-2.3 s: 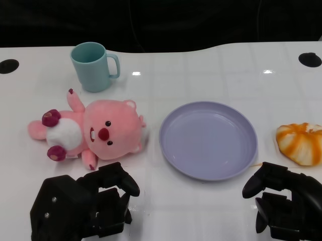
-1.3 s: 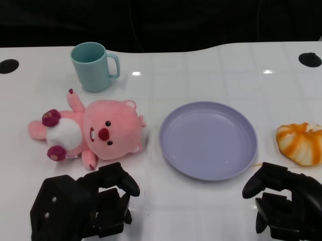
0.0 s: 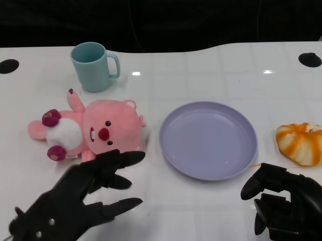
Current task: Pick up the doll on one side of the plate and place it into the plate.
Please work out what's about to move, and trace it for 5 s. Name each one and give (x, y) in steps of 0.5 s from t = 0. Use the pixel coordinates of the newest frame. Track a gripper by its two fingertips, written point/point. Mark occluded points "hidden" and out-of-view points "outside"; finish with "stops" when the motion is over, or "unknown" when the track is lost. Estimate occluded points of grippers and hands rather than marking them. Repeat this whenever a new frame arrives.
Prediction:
left gripper: (142, 201)/(145, 154) (117, 191)/(126, 134) (95, 179)/(108, 115) (81, 163)/(95, 100) (77, 154)/(88, 101) (75, 150)/(85, 108) (75, 146)/(84, 110) (75, 142)/(82, 110) (75, 142)/(80, 113) (77, 147)/(79, 117) (79, 152)/(79, 119)
right gripper: (255, 200)/(242, 198) (255, 201)/(242, 199) (255, 201)/(242, 200) (255, 202)/(242, 201) (256, 203)/(242, 202) (255, 204)/(242, 202) (255, 206)/(242, 204) (255, 208)/(242, 206) (256, 210)/(243, 208) (257, 212)/(245, 209) (258, 212)/(245, 209)

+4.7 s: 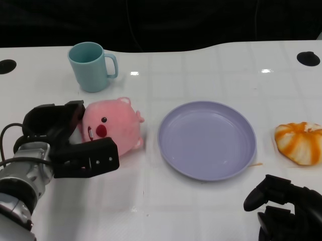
pink plush doll: (89, 130) (88, 133) (89, 133) (94, 119) (111, 101) (155, 93) (186, 103) (205, 114) (207, 122) (204, 127) (204, 127)
left gripper: (77, 149)/(79, 118) (80, 153)/(80, 119) (81, 151)/(85, 116) (87, 137)/(91, 101) (106, 120)/(111, 82) (146, 111)/(155, 73) (175, 121)/(185, 84) (192, 131)/(203, 94) (196, 130)/(214, 84) (197, 111)/(224, 60) (194, 110)/(219, 53)
right gripper: (258, 213)/(246, 210) (259, 211)/(245, 208) (258, 209)/(245, 206) (258, 209)/(245, 206) (258, 209)/(245, 206) (257, 209)/(244, 206) (254, 213)/(241, 210) (252, 215)/(239, 212) stops

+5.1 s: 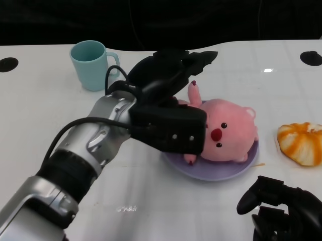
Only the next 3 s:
left gripper: (194, 110)/(217, 53) (182, 132)/(198, 73) (164, 143)/(177, 125) (142, 161)/(161, 169) (137, 193)/(150, 202) (133, 207)/(143, 212) (131, 215)/(138, 216)
right gripper: (253, 215)/(238, 213) (255, 214)/(241, 212) (255, 214)/(241, 212) (255, 215)/(241, 212) (256, 213)/(242, 211) (256, 212)/(243, 209) (256, 210)/(243, 208)

